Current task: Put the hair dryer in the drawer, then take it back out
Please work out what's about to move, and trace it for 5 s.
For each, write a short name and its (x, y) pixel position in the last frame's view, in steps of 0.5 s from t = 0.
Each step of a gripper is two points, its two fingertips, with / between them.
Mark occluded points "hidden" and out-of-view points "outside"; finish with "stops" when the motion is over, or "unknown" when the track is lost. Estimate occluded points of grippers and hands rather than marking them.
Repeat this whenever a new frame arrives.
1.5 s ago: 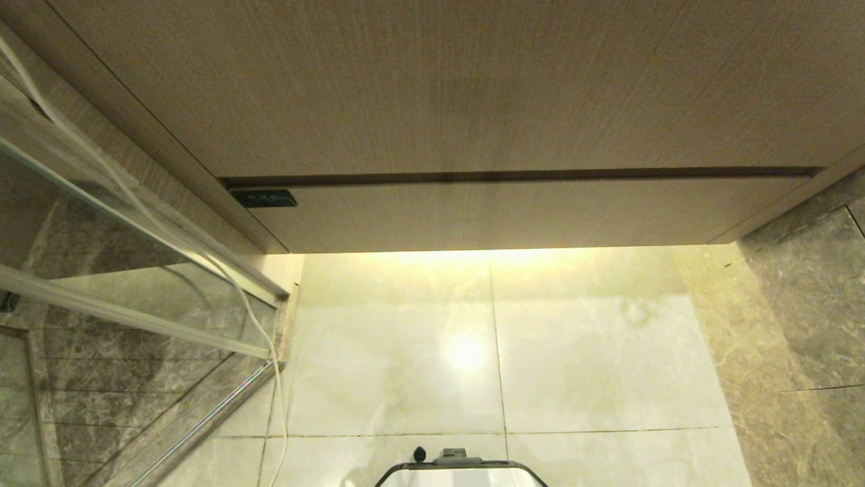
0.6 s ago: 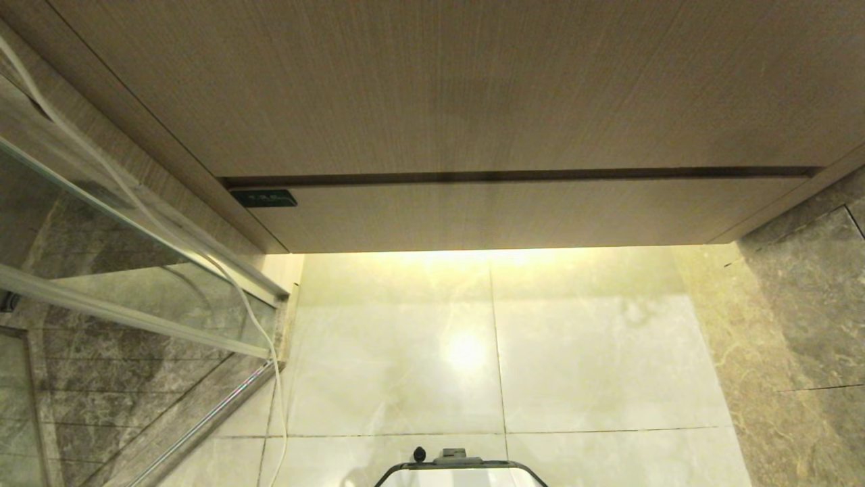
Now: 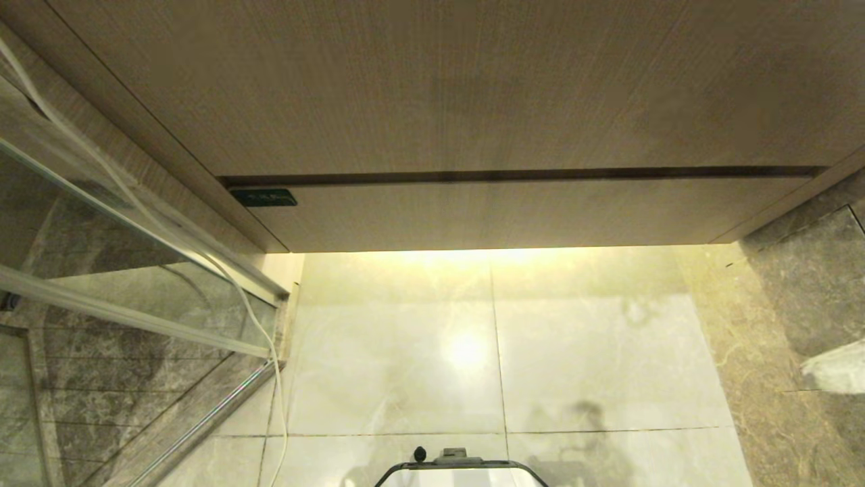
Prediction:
wooden drawer: (514, 211) (514, 211) (514, 211) (514, 211) (514, 211) (514, 211) (514, 211) (514, 212) (515, 226) (516, 240) (518, 249)
robot's right gripper: (817, 345)/(816, 343) (674, 326)/(673, 324) (619, 249)/(619, 248) (573, 230)/(576, 221) (555, 239)/(564, 197) (545, 225)/(559, 172) (540, 224)/(557, 169) (540, 228)/(557, 174) (544, 245)/(558, 193) (575, 292)/(579, 242) (605, 312)/(607, 260)

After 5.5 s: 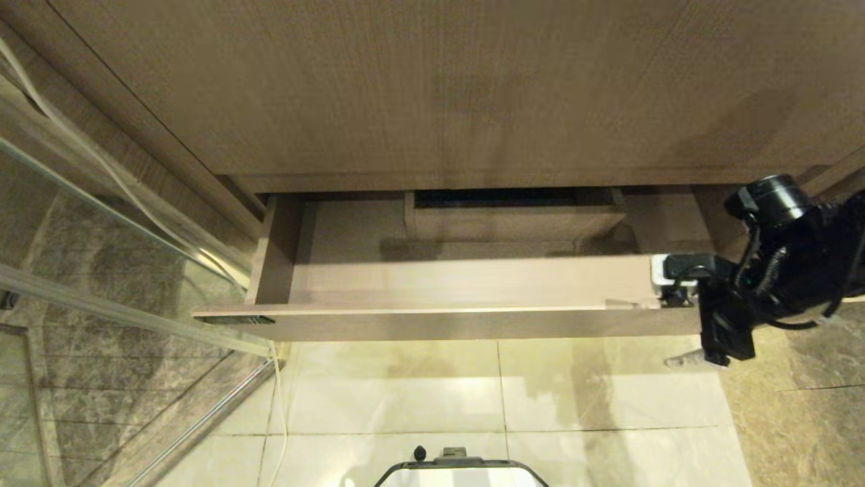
wooden drawer: (520, 261) (522, 287) (523, 305) (523, 309) stops
robot's right gripper: (658, 359)/(652, 295) (717, 379)/(709, 305) (767, 324)/(768, 318) (793, 296)/(794, 294) (820, 296)/(821, 294) outside outside outside outside outside outside

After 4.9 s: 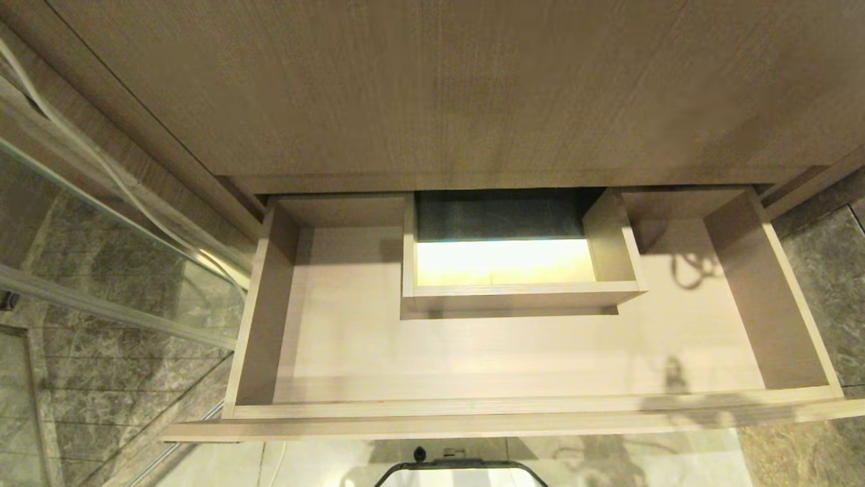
wooden drawer: (523, 315) (523, 315) (523, 315) (523, 317) (519, 322) (516, 329) (512, 336) (514, 363) (519, 395) (520, 405) (520, 406)
white hair dryer: hidden hidden hidden hidden hidden hidden (791, 4) (814, 14) (841, 39) (848, 48) (849, 49)

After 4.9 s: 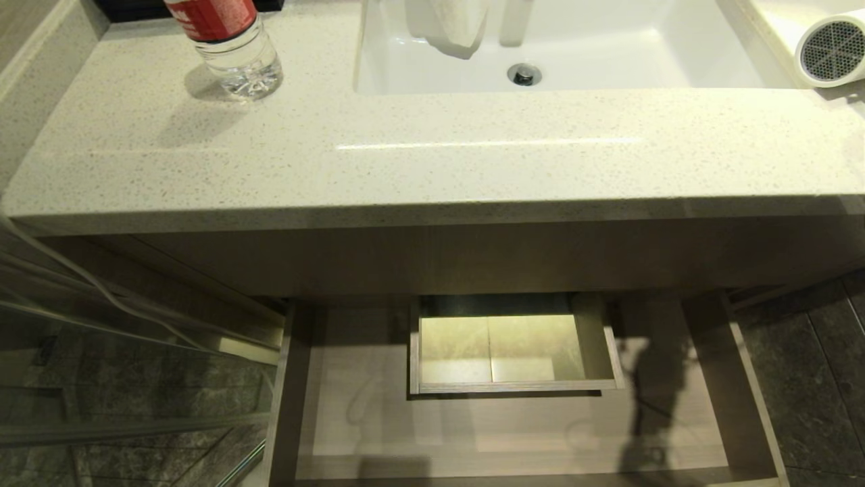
white hair dryer: (849, 49) (849, 49) (849, 49) (849, 49) (847, 50) (848, 59) (852, 65) (852, 66) (853, 65) (855, 65) (857, 70)
robot's right gripper: outside outside outside outside outside (851, 129)/outside (864, 137)/outside outside outside outside outside

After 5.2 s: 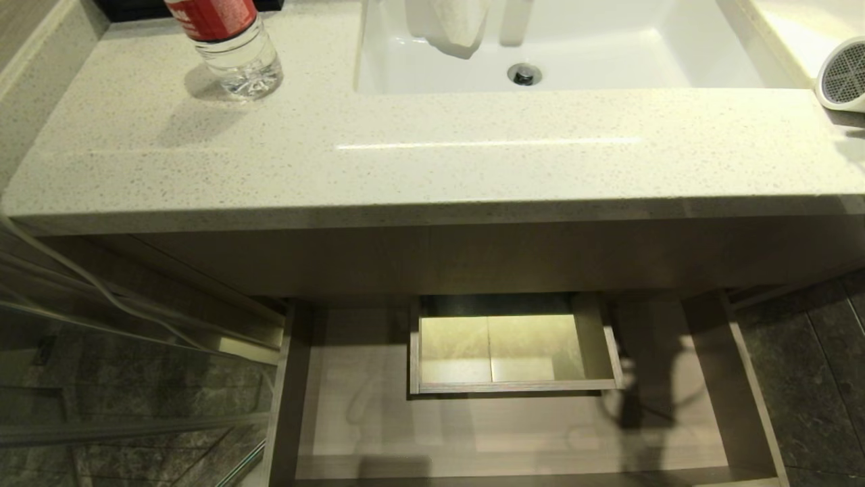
white hair dryer: (858, 74) (859, 83) (855, 71) (847, 49) (843, 39) (843, 42) (843, 43) (843, 43) (843, 43) (843, 46) (841, 51)
robot's right gripper: outside outside outside outside (864, 100)/outside (853, 106)/outside outside outside outside outside outside

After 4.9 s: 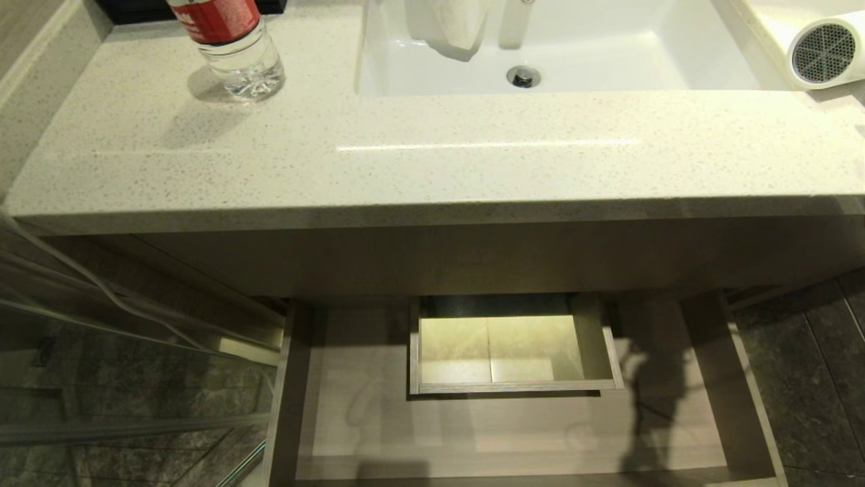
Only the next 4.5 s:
wooden drawer: (520, 406) (520, 406) (520, 406) (520, 402) (517, 382) (513, 348) (510, 324) (512, 315) (517, 306) (518, 299)
white hair dryer: (842, 50) (838, 57) (840, 65) (841, 67) (845, 68) (845, 78) (844, 89) (841, 105) (830, 171) (804, 338)

